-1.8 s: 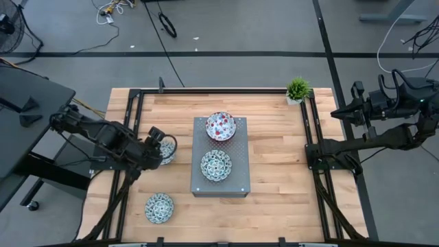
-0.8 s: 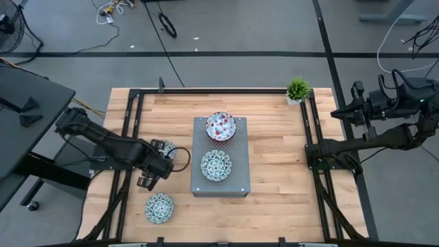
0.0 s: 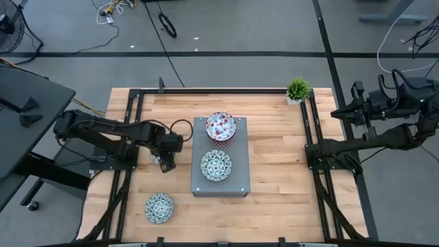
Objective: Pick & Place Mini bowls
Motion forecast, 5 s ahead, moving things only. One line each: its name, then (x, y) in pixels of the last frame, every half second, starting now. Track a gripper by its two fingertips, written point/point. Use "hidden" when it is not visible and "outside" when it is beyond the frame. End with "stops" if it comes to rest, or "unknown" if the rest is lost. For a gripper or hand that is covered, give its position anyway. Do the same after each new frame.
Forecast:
green patterned bowl: (162, 152) (162, 152) (162, 152) (162, 152) (161, 152) (159, 152) (157, 152) (159, 149) (161, 144) (164, 139) (177, 140)
robot's left gripper: (168, 154)/(171, 161) (164, 156)/(168, 162) (157, 162)/(159, 169) (159, 161)/(160, 169) (159, 165)/(159, 168) (159, 166)/(159, 166) (157, 165)/(157, 165) (158, 164)/(158, 164) (159, 159)/(159, 160) (161, 153)/(161, 153) (170, 148)/(170, 148)

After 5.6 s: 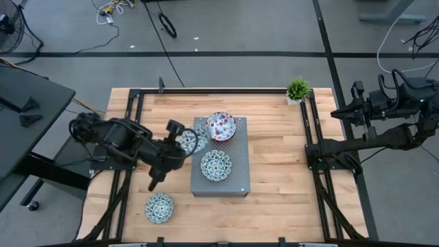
green patterned bowl: (193, 141) (201, 146) (210, 152) (217, 157) (217, 160) (217, 163) stops
robot's left gripper: (184, 153)/(184, 153) (195, 158)/(195, 158) (201, 162)/(201, 162) (204, 166)/(204, 166) (205, 168)/(205, 168) (203, 172)/(203, 173) (205, 172)/(205, 172) (206, 169)/(206, 170) (205, 171)/(204, 171) stops

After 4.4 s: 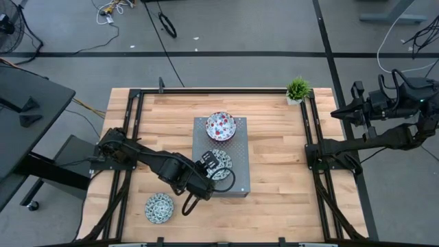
robot's left gripper: (204, 172)/(203, 173) (206, 170)/(203, 173) (207, 166)/(201, 172) (200, 162)/(195, 169) (202, 166)/(201, 169) (207, 170)/(207, 170) (205, 170)/(205, 170) (205, 171)/(205, 171) (205, 171)/(205, 171) stops

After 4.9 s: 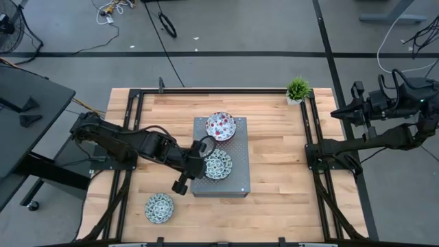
robot's left gripper: (205, 175)/(205, 175) (205, 174)/(205, 174) (204, 173)/(204, 173) (206, 166)/(206, 166) (204, 158)/(204, 158) (205, 158)/(205, 158) (194, 155)/(194, 155) (174, 168)/(174, 168) (161, 181)/(161, 181) (157, 187)/(154, 190) (156, 186)/(151, 195)

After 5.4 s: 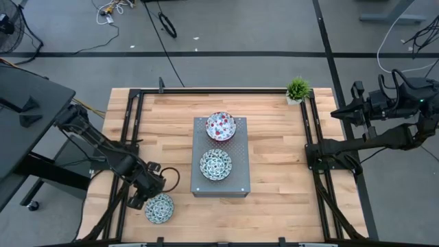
robot's left gripper: (154, 190)/(149, 200) (154, 191)/(152, 200) (154, 190)/(155, 198) stops

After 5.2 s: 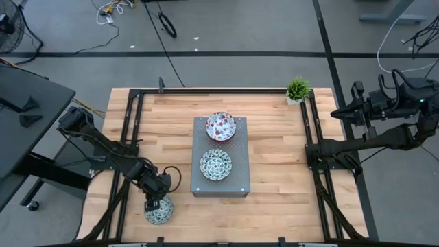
green patterned bowl: (158, 209) (157, 210) (156, 213) (170, 195) (184, 176) (193, 166) (200, 163) (207, 159) (213, 156) (217, 156) (217, 162)
robot's left gripper: (157, 197)/(157, 198) (156, 199)/(156, 199) (156, 200)/(156, 201) (159, 195)/(159, 196) (174, 169)/(174, 169) (187, 143)/(187, 143) (194, 149)/(194, 149) (198, 153)/(198, 153) (207, 147)/(207, 148) (208, 147)/(209, 147) (209, 153)/(209, 153)

